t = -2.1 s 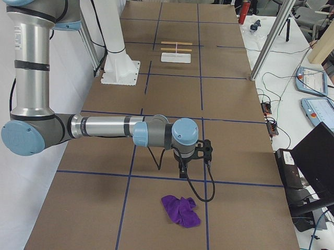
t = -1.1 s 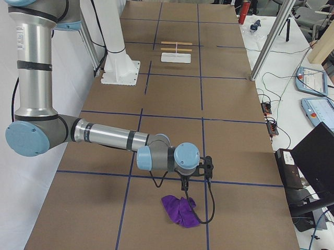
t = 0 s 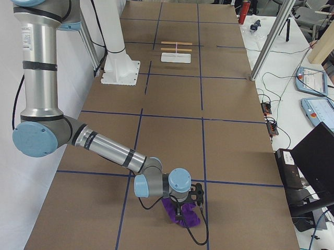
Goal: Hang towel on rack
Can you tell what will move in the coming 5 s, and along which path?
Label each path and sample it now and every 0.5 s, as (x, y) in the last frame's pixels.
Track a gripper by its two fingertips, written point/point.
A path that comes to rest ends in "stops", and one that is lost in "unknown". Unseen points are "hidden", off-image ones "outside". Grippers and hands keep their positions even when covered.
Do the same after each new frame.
purple towel: (181, 211) (181, 211) (181, 212) (190, 201) (207, 180) (218, 148) (226, 109) (230, 74) (211, 60) (196, 47) (192, 40)
robot's left gripper: outside/(189, 0) outside/(189, 0) outside/(189, 0) outside outside outside outside outside/(203, 1) (205, 9)/(207, 8) (203, 23)/(208, 20) (194, 35)/(199, 33)
robot's right gripper: (177, 195)/(178, 214) (179, 199)/(180, 218) (179, 201)/(180, 217) (182, 204)/(182, 206) (202, 183)/(203, 185) (225, 143)/(226, 144) (234, 100)/(234, 102) (229, 71)/(229, 72) (210, 57)/(211, 58) (193, 44)/(193, 45) (189, 35)/(189, 36)

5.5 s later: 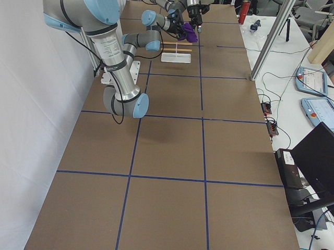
purple towel: (188, 33) (188, 32) (188, 32) (187, 34) (185, 38) (184, 42) (191, 44) (188, 45) (185, 46) (181, 43) (179, 42)
robot's left gripper: (194, 37)/(199, 34) (194, 37)/(199, 34) (192, 39)/(196, 36) (192, 40)/(192, 39) (191, 38)/(191, 38) (192, 35)/(192, 35) (193, 32)/(193, 32) (195, 25)/(196, 25) (190, 30)/(190, 30) (185, 31)/(185, 31) (184, 29)/(184, 29)
robot's right gripper: (186, 31)/(186, 32) (185, 30)/(185, 31) (185, 29)/(185, 31) (184, 29)/(185, 30) (184, 28)/(184, 30) (180, 24)/(183, 36) (183, 31)/(187, 42) (195, 48)/(200, 58) (203, 67)/(208, 77) (203, 100)/(212, 109) (196, 125)/(207, 138)

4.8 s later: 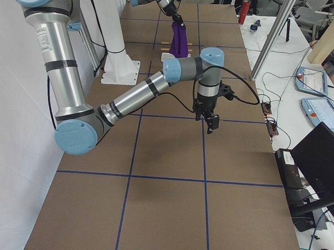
purple towel: (179, 42) (180, 43) (181, 44) (182, 45) (182, 47) (182, 48) stops
robot's left gripper: (184, 29)/(184, 29) (185, 27)/(186, 27) (186, 26)/(186, 26) (185, 26)/(187, 30) (184, 25)/(186, 32) (183, 27)/(185, 33) (176, 32)/(177, 38) (178, 28)/(178, 35) (189, 13)/(188, 20) outside/(195, 4) outside
robot's right gripper: (198, 120)/(209, 132) (195, 127)/(204, 141) (191, 130)/(199, 146) (190, 133)/(197, 149) (188, 135)/(196, 151) (188, 135)/(195, 152) (187, 136)/(194, 152) (186, 137)/(193, 153) (184, 141)/(189, 159) (182, 148)/(186, 167) (184, 167)/(187, 187)

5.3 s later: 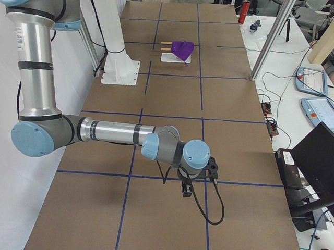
robot's right gripper: (183, 170)/(184, 190) (192, 164)/(191, 184) (196, 156)/(195, 175) (193, 158)/(193, 176) (192, 156)/(192, 174) (190, 155)/(190, 173) (189, 156)/(189, 174) stops

